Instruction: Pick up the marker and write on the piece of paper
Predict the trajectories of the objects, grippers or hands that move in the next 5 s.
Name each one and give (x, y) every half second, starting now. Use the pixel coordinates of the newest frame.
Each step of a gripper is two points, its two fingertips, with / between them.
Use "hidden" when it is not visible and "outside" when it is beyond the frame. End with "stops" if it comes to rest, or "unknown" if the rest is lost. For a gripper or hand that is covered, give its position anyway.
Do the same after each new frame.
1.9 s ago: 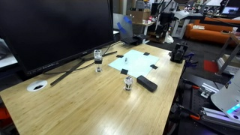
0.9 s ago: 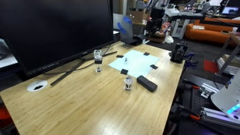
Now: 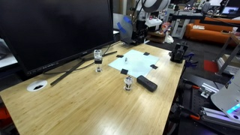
gripper: (142, 43)/(135, 45) (137, 48)/(129, 50) (130, 54)/(122, 55) (130, 55)/(122, 56) (129, 58)/(120, 57) (130, 58)/(120, 57) (129, 58)/(120, 57) (131, 59)/(121, 58) (132, 60)/(122, 58) (134, 57)/(124, 56) (131, 58)/(121, 58)

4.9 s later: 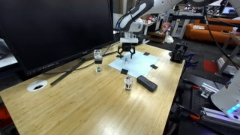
black and white marker: (126, 61) (126, 61) (126, 61) (126, 61) (126, 61) (127, 61) (126, 61) (125, 60) (131, 59) (137, 57) (138, 56)
gripper: (131, 58)/(121, 58) (129, 59)/(119, 59) (129, 59)/(120, 58) (131, 60)/(121, 59) (131, 60)/(123, 59) (128, 60)/(126, 60) (127, 60)/(125, 60) (125, 61)/(123, 60) (130, 58)/(129, 57) (138, 58)/(137, 58) (137, 57)/(136, 57)

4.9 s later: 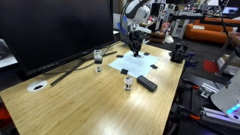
black and white marker: (137, 56) (138, 56) (140, 56) (142, 57) (142, 56) (143, 58) (144, 59) stops
gripper: (137, 57)/(136, 57) (138, 57)/(137, 57) (146, 54)/(144, 54) (143, 58)/(142, 58) (143, 58)/(141, 57) (144, 60)/(142, 59) (145, 62)/(143, 62) stops

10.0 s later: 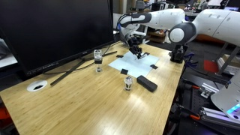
black and white marker: (141, 57) (139, 57) (138, 56) (136, 55) (136, 52) (136, 52) (136, 51) (140, 48) (144, 45) (145, 48) (145, 56)
gripper: (141, 59)/(140, 59) (139, 59)/(138, 59) (139, 59)/(137, 59) (137, 57)/(135, 57) (136, 54)/(134, 54) (136, 53)/(134, 53) (136, 53)/(134, 53) (137, 47)/(135, 48) (146, 45)/(144, 46) (146, 46)/(144, 47) (147, 57)/(145, 58)

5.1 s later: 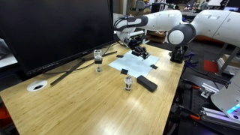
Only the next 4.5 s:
black and white marker: (145, 58) (146, 59) (147, 60) stops
gripper: (147, 58)/(145, 59) (148, 59)/(146, 60) (148, 61)/(147, 61) (149, 62)/(147, 63) stops

